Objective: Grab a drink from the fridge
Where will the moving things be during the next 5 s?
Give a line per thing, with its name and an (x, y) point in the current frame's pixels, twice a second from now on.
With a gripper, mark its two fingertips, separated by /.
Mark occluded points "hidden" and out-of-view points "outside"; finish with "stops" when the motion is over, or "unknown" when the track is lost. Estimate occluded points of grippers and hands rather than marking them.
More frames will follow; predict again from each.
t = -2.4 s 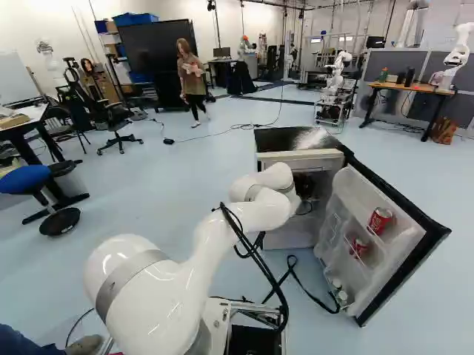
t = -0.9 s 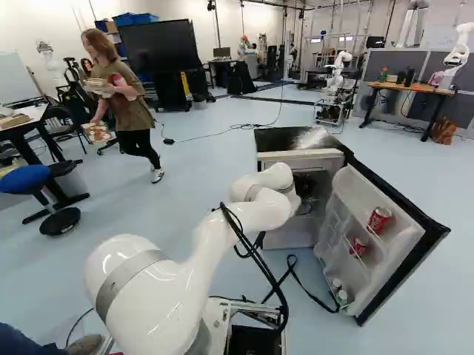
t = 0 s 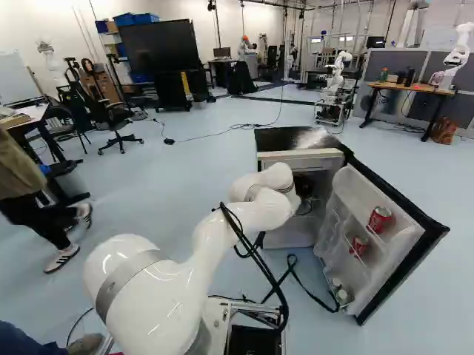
red soda can: (308, 186) (308, 186) (308, 186) (308, 186) (308, 186) (307, 186) (306, 186) (304, 186) (300, 183) (296, 182) (293, 180)
black two-finger gripper: (304, 187)/(313, 189) (304, 187)/(313, 189) (304, 187)/(313, 189) (304, 187)/(313, 189) (304, 187)/(313, 189) (303, 188)/(313, 189) (302, 189)/(312, 190) (299, 189)/(310, 191) (294, 187)/(306, 189) (290, 185)/(303, 186) (287, 183)/(300, 184)

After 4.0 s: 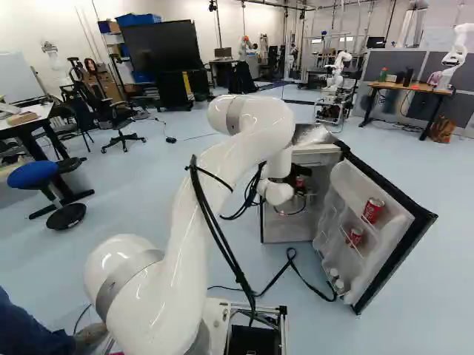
red soda can: (300, 183) (296, 182) (293, 180) (290, 177) (290, 170) (290, 163) (290, 155) (290, 147) (290, 139) (288, 133) (286, 130)
black two-finger gripper: (294, 187)/(306, 189) (290, 185)/(303, 186) (287, 183)/(300, 184) (284, 180)/(297, 181) (284, 174)/(298, 175) (284, 167)/(298, 169) (283, 159)/(298, 161) (282, 151)/(298, 153) (282, 143)/(298, 144) (281, 136)/(297, 137) (279, 133)/(294, 134)

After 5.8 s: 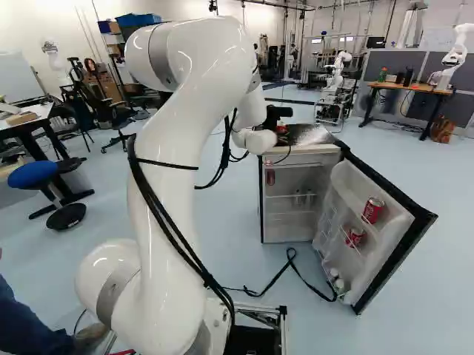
black two-finger gripper: (275, 134)/(289, 135) (273, 135)/(290, 137) (267, 135)/(297, 138) (266, 138)/(298, 141) (267, 136)/(302, 138) (278, 131)/(315, 133) (290, 127)/(328, 128) (304, 125)/(342, 127) (317, 126)/(355, 127) (331, 127)/(370, 129) (340, 127)/(379, 129)

